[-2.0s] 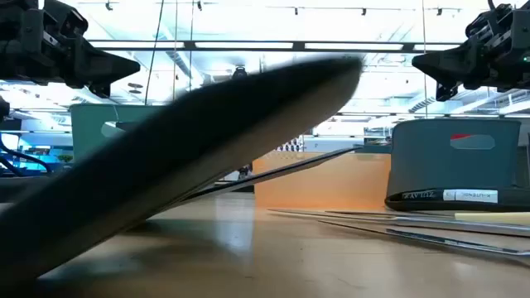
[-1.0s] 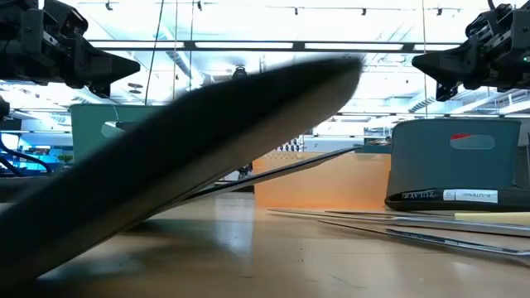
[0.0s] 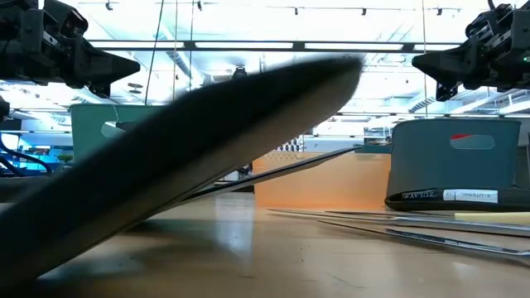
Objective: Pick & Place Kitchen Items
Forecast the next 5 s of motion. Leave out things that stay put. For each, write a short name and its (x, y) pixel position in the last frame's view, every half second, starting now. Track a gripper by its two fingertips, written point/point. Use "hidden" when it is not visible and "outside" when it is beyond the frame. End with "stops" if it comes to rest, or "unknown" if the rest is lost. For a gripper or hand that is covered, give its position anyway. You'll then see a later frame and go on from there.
robot's left gripper: (138, 67)/(137, 66) (138, 67)/(137, 66) (137, 66)/(136, 65) (140, 64)/(139, 63) (136, 42)/(135, 42) (152, 30)/(151, 29) (70, 37)/(44, 16) outside outside outside outside

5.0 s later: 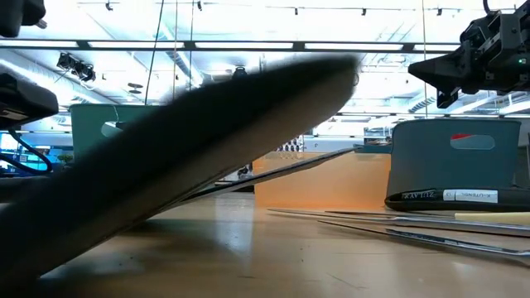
black slotted spatula: (159, 168) (149, 108) (124, 17) (101, 16) (78, 15) (66, 18) (114, 17) (176, 53) (158, 78) (148, 113) (146, 130)
robot's left gripper: outside outside outside outside outside (115, 4)/outside (153, 6)/(152, 5) (158, 49)/(155, 52) (134, 64)/(127, 67) (140, 96)/(132, 97) (144, 116)/(136, 116)
robot's right gripper: (409, 69)/(408, 70) (409, 69)/(408, 70) (409, 69)/(408, 70) (409, 67)/(408, 69) (409, 67)/(408, 69) (409, 69)/(408, 70) (409, 69)/(408, 71) (407, 74)/(406, 75) (407, 78)/(406, 80) stops

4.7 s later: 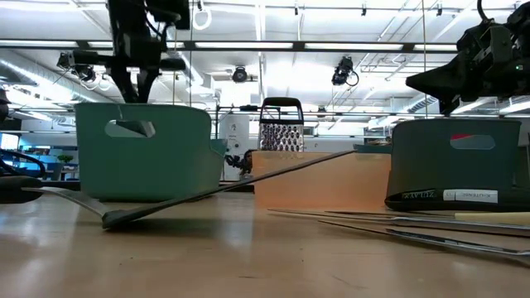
robot's left gripper: (140, 109)/(132, 109) (148, 117)/(140, 118) (146, 124)/(138, 124) (150, 133)/(141, 133) (154, 122)/(139, 123) (172, 16)/(167, 14) outside (165, 26)/(165, 25) (159, 59)/(159, 59) (153, 68)/(153, 68) (153, 62)/(153, 62)
robot's right gripper: (406, 82)/(406, 83) (406, 82)/(406, 83) (406, 83)/(405, 84) (406, 84)/(405, 85) (406, 84)/(405, 85) (406, 85)/(405, 86) (406, 84)/(405, 85) (406, 84)/(405, 85) (407, 85)/(406, 86) (408, 58)/(407, 59) (396, 37)/(396, 38)

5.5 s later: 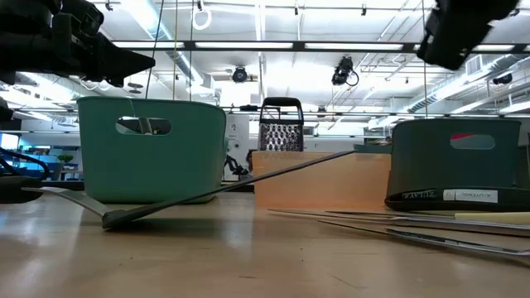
light wooden utensil: (507, 219) (507, 219) (507, 219) (507, 219) (507, 219) (508, 219) (503, 200) (469, 100) (426, 6) (422, 22) (387, 40)
robot's right gripper: (437, 62)/(435, 66) outside/(507, 147) outside outside outside outside outside (467, 92)/(454, 99) outside (433, 37)/(426, 46) (410, 35)/(408, 42)

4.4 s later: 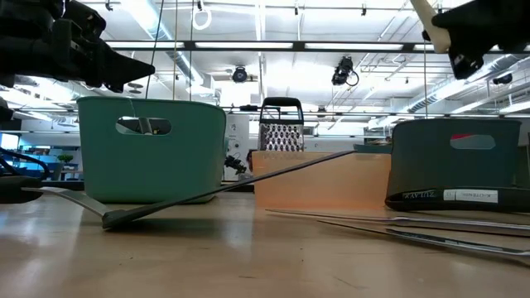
light wooden utensil: (429, 18) (394, 37) (359, 55) (331, 128) (321, 156) hidden hidden hidden hidden hidden hidden
robot's right gripper: (433, 24)/(426, 34) (419, 37)/(415, 44) (370, 54)/(372, 58) (336, 133)/(341, 136) (327, 154)/(334, 158) (332, 175)/(339, 178) (333, 190)/(340, 192) (320, 181)/(333, 186) (302, 57)/(307, 66) (357, 7)/(356, 9) (395, 38)/(394, 39)

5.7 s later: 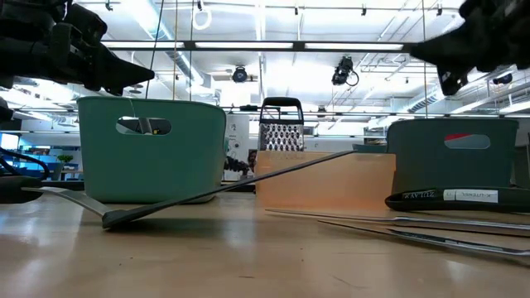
black ladle with white label: (489, 199) (489, 199) (489, 199) (489, 199) (482, 198) (477, 164) (485, 35) (488, 53) (472, 61) (452, 66) (440, 70)
robot's right gripper: (411, 51)/(410, 51) (427, 51)/(425, 56) (500, 132)/(487, 144) (521, 199)/(507, 198) outside/(523, 220) (501, 184)/(495, 185) outside outside outside (410, 14)/(411, 16) (392, 65)/(393, 66)

